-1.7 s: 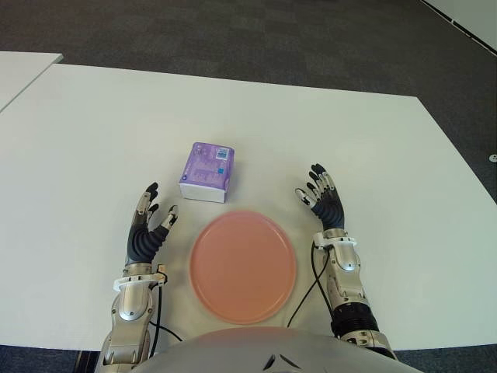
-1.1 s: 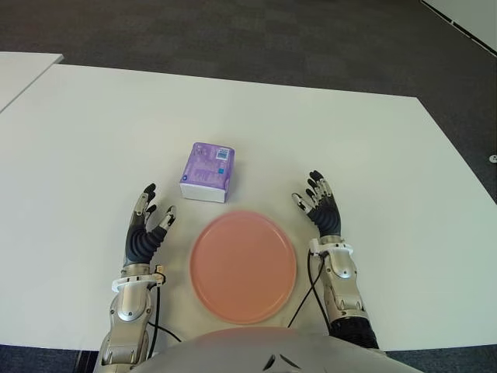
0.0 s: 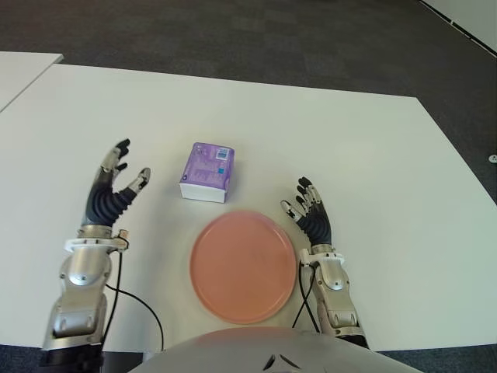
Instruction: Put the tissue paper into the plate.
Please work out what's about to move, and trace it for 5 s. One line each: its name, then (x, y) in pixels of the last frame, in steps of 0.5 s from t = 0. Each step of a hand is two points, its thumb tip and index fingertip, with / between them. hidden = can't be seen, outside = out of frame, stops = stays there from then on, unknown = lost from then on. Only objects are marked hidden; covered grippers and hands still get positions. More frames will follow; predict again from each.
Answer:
left robot hand: (148, 169)/(128, 140) (169, 172)/(153, 126) (189, 179)/(179, 120) (198, 198)/(208, 143) (191, 193)/(206, 145) (188, 185)/(204, 139) (189, 180)/(205, 132) (194, 179)/(207, 130) (201, 186)/(215, 136) (202, 197)/(219, 149) (195, 208)/(215, 164)
right robot hand: (282, 202)/(303, 178) (279, 200)/(299, 176) (276, 198)/(295, 174) (275, 197)/(294, 173) (275, 196)/(293, 172) (275, 196)/(292, 171) (275, 196)/(291, 171) stops

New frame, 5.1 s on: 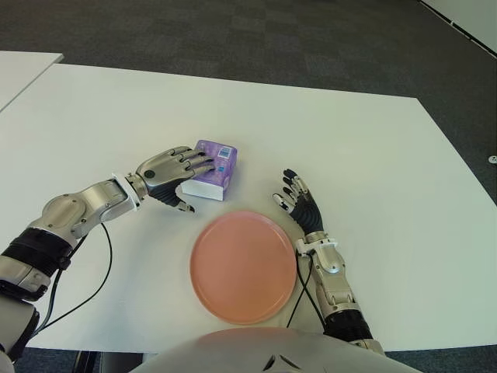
purple tissue pack: (210, 170) (208, 164) (209, 160) (212, 159) stops
left robot hand: (194, 211)/(214, 167) (190, 196)/(210, 156) (190, 182)/(210, 142) (198, 171)/(216, 127) (208, 171)/(225, 124) (214, 175)/(230, 129) (210, 178)/(224, 133) (207, 180)/(219, 137) stops

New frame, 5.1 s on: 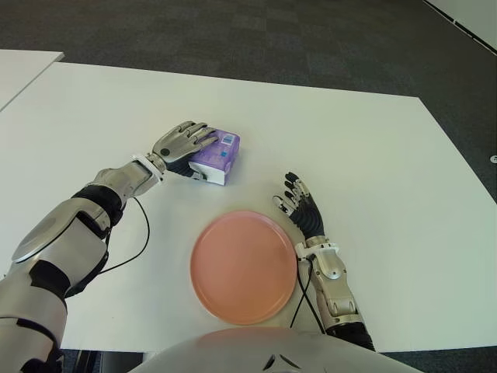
purple tissue pack: (215, 156) (217, 157) (219, 157) (219, 158) (217, 158) (217, 158) (212, 161) (209, 162) (207, 162) (206, 161) (204, 149)
left robot hand: (207, 178)/(218, 138) (210, 181)/(221, 141) (214, 183)/(224, 144) (215, 184)/(224, 145) (215, 183)/(222, 145) (216, 183)/(222, 146) (215, 186)/(215, 150) (216, 185)/(211, 152) (216, 184)/(210, 152) (215, 182)/(208, 150) (215, 168)/(204, 134)

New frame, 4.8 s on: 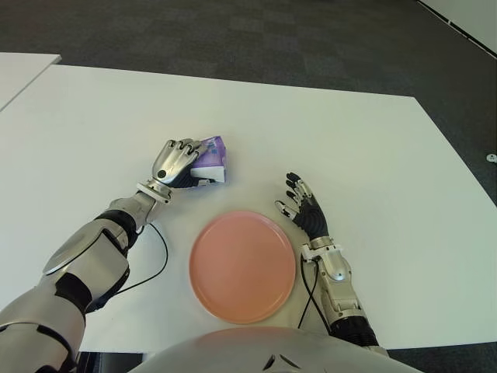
purple tissue pack: (205, 160) (203, 132) (209, 124) (219, 129) (246, 227) (239, 238) (233, 241) (234, 244) stops
pink round plate: (243, 267) (243, 267) (243, 267) (243, 267) (243, 267) (243, 267) (243, 267) (243, 267) (244, 265) (244, 261) (242, 256)
left robot hand: (214, 181)/(207, 148) (216, 149)/(201, 113) (224, 146)/(205, 102) (236, 161)/(217, 106) (253, 261)/(255, 202) (245, 271)/(255, 214) (241, 270)/(254, 219) (243, 271)/(255, 223) (241, 274)/(259, 227) (235, 277)/(268, 231) (237, 280)/(269, 225)
right robot hand: (276, 202)/(290, 173) (277, 201)/(291, 173) (277, 201)/(291, 172) (276, 201)/(290, 172) (276, 202)/(292, 174) (277, 198)/(293, 169) (280, 197)/(300, 167) (283, 197)/(304, 167) (283, 199)/(304, 169) stops

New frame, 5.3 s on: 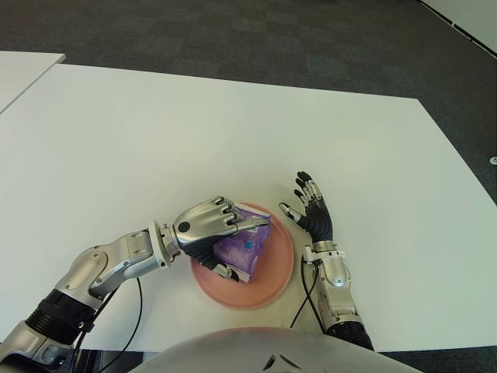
left robot hand: (238, 280)/(269, 222) (241, 274)/(268, 211) (223, 234)/(247, 159) (170, 165)/(184, 80) (77, 133)/(95, 39) (133, 137)/(118, 85) (174, 157)/(154, 127) (180, 165)/(163, 145) (177, 168)/(160, 150) (175, 176)/(159, 159) (176, 175)/(159, 158)

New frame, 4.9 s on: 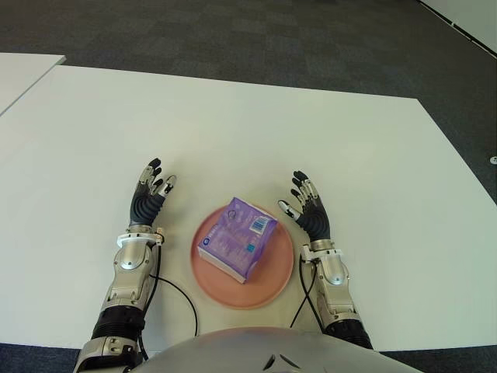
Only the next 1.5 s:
left robot hand: (175, 176)/(158, 159) (181, 172)/(166, 153) (181, 168)/(168, 150) (181, 166)/(168, 148)

